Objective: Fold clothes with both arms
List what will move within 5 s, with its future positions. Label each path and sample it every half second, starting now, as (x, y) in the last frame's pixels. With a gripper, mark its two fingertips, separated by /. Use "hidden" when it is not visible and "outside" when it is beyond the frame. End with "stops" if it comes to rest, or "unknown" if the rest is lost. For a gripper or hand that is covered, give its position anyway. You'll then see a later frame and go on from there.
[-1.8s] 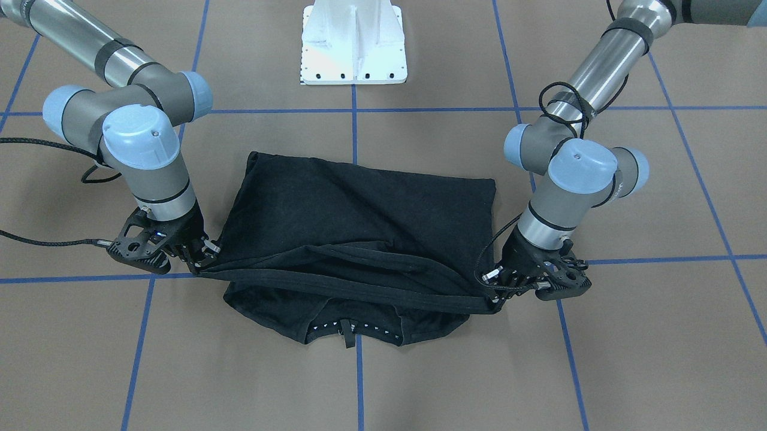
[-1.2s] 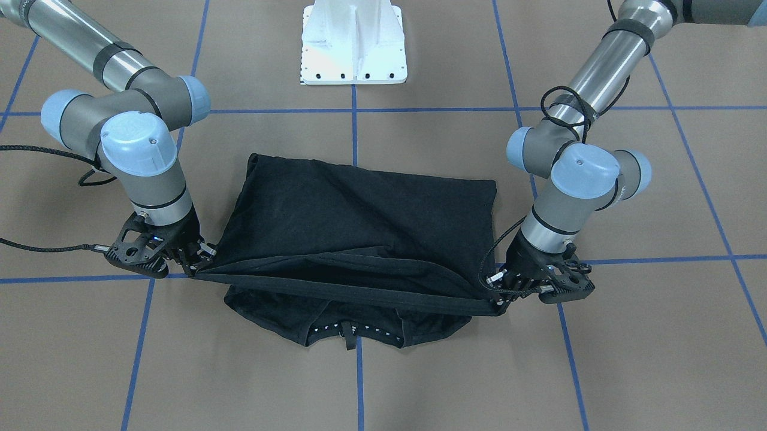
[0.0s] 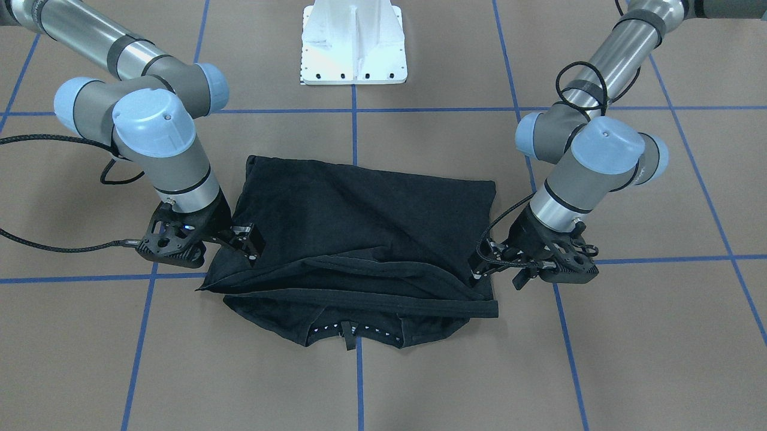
black shirt: (358, 250) (358, 250) (358, 250) (358, 250) (358, 250) (359, 251) (377, 273) (395, 295) (406, 305) stops
robot's left gripper: (513, 287)/(473, 285) (503, 244)/(465, 239) (503, 196)/(469, 188) (496, 185)/(463, 176) (481, 184)/(472, 181) (480, 186)/(479, 185) (517, 240)/(516, 240) (553, 342)/(551, 341) (562, 389)/(560, 388) (626, 407)/(579, 390) (642, 376)/(586, 355)
robot's right gripper: (251, 263)/(204, 255) (266, 252)/(219, 247) (265, 251)/(218, 247) (265, 251)/(218, 247) (265, 250)/(219, 247) (265, 250)/(219, 247) (264, 251)/(217, 247) (265, 249)/(218, 247) (265, 248)/(217, 246) (268, 249)/(221, 247) (285, 268)/(241, 270)

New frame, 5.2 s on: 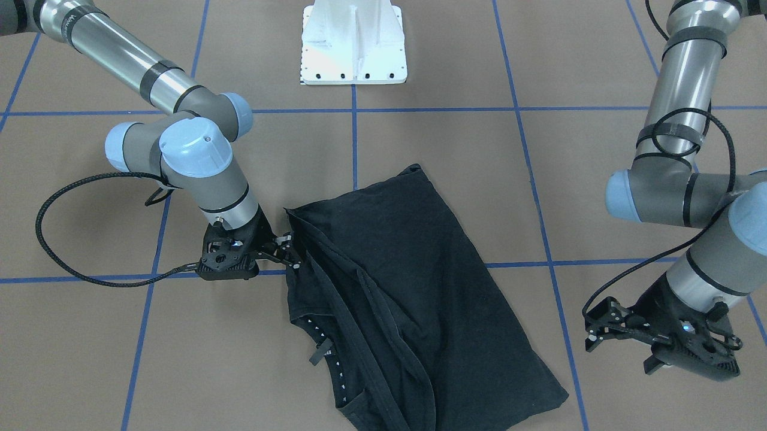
black shirt: (410, 306) (410, 306) (410, 306) (410, 306) (410, 306) (407, 302) (396, 286) (386, 271) (376, 256) (367, 241) (361, 232)
robot's left gripper: (643, 370)/(588, 348) (644, 351)/(590, 328) (639, 340)/(587, 315) (639, 331)/(587, 306) (639, 329)/(586, 305) (638, 329)/(586, 305) (639, 329)/(587, 305) (633, 327)/(582, 304) (625, 324)/(575, 302) (620, 321)/(571, 300) (611, 308)/(565, 287)
robot's right gripper: (295, 273)/(250, 276) (307, 275)/(265, 277) (316, 266)/(276, 266) (317, 256)/(283, 256) (313, 254)/(287, 254) (301, 251)/(298, 251) (289, 230)/(287, 230) (317, 173)/(314, 173) (326, 135)/(324, 135) (303, 125)/(301, 125) (306, 127)/(292, 127)

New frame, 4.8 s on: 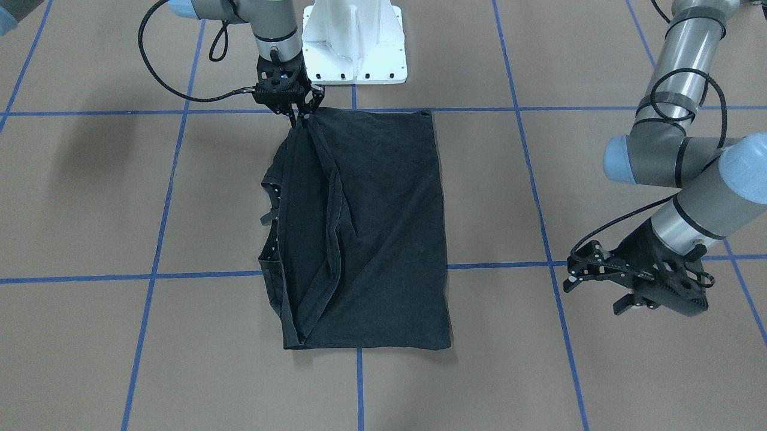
robot's left gripper: (612, 311)/(565, 290) (610, 306)/(565, 286) (604, 304)/(560, 284) (603, 304)/(559, 284) (603, 304)/(559, 284) (602, 304)/(558, 284) (602, 304)/(558, 283) (602, 304)/(558, 283) (602, 304)/(558, 283) (598, 303)/(554, 282) (596, 302)/(552, 281)
robot's right gripper: (302, 126)/(297, 126) (321, 122)/(287, 124) (328, 109)/(294, 117) (317, 110)/(296, 117) (315, 113)/(299, 118) (314, 115)/(302, 119) (313, 117)/(303, 120) (309, 118)/(309, 118) (291, 113)/(291, 113) (288, 97)/(288, 97) (296, 103)/(278, 103)

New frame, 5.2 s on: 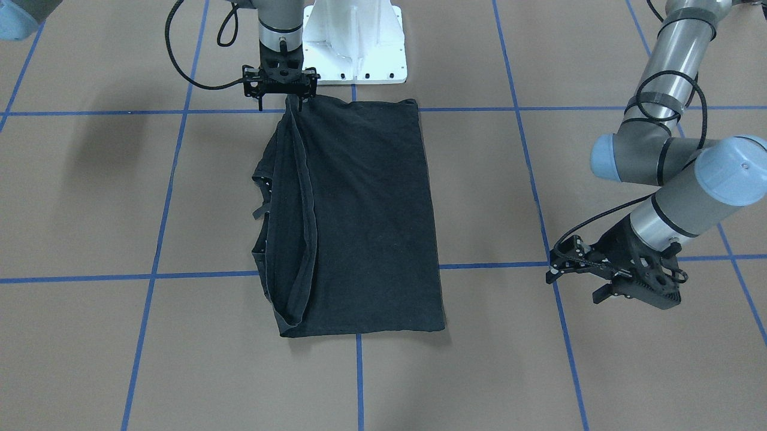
robot's left gripper: (591, 299)/(547, 280) (531, 236)/(493, 221) (462, 158)/(429, 147) (429, 110)/(401, 103) (425, 107)/(400, 105) (422, 108)/(396, 107) (414, 109)/(394, 109) (415, 111)/(396, 110) (413, 112)/(397, 111) (404, 109)/(403, 109) (404, 108)/(403, 108)
robot's right gripper: (297, 109)/(265, 109) (298, 110)/(255, 107) (285, 111)/(247, 106) (281, 114)/(249, 106) (283, 113)/(255, 105) (286, 111)/(257, 104) (287, 109)/(259, 102) (289, 107)/(260, 101) stops

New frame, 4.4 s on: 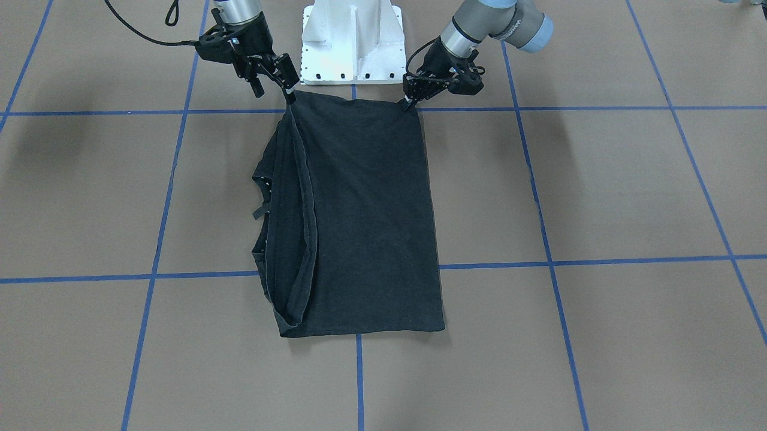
black shirt: (351, 218) (351, 218) (351, 218) (351, 218) (351, 218) (351, 218) (352, 218) (352, 218) (352, 203) (351, 185) (352, 186)
robot's left gripper: (405, 110)/(403, 110) (404, 109)/(403, 108) (403, 108)/(402, 108) (402, 107)/(401, 107) (402, 107)/(401, 107) (402, 107)/(400, 107) (402, 107)/(401, 107) (402, 107)/(400, 107) (400, 100)/(399, 100) (402, 71)/(401, 71) (404, 47)/(403, 46)
robot's right gripper: (291, 104)/(262, 98) (294, 106)/(265, 100) (294, 113)/(263, 108) (307, 123)/(275, 118) (308, 127)/(276, 123) (306, 129)/(275, 124) (300, 129)/(285, 127) (292, 129)/(290, 129) (293, 123)/(291, 123) (293, 96)/(291, 96) (285, 77)/(283, 77)

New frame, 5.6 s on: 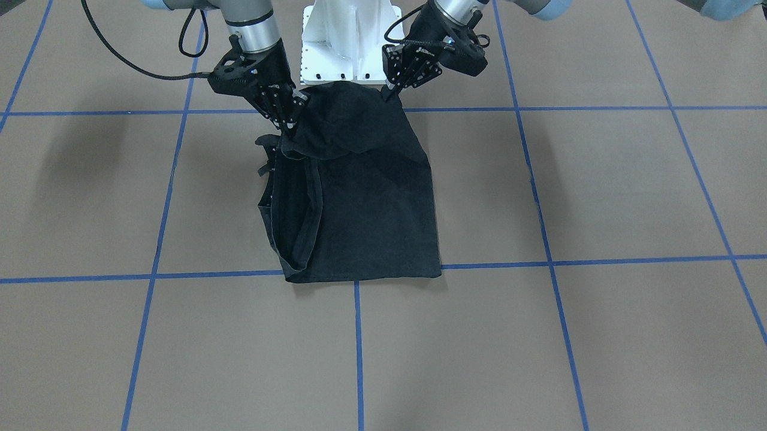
black shirt: (352, 189) (352, 208) (352, 221) (353, 224) (353, 225) (351, 225) (351, 225) (351, 226) (350, 236) stops
robot's left gripper: (386, 101)/(384, 101) (398, 166)/(396, 166) (410, 219)/(408, 219) (423, 243)/(420, 243) (447, 246)/(413, 245) (467, 245)/(424, 240) (468, 245)/(424, 239) (470, 240)/(426, 234) (466, 233)/(423, 226) (467, 230)/(424, 222) (515, 231)/(470, 220)
robot's right gripper: (291, 138)/(289, 138) (286, 178)/(284, 177) (280, 208)/(278, 207) (290, 235)/(289, 234) (299, 245)/(278, 238) (347, 197)/(304, 189) (355, 178)/(326, 174) (322, 221)/(322, 221) (311, 290)/(311, 290) (281, 313)/(281, 313) (245, 298)/(202, 297)

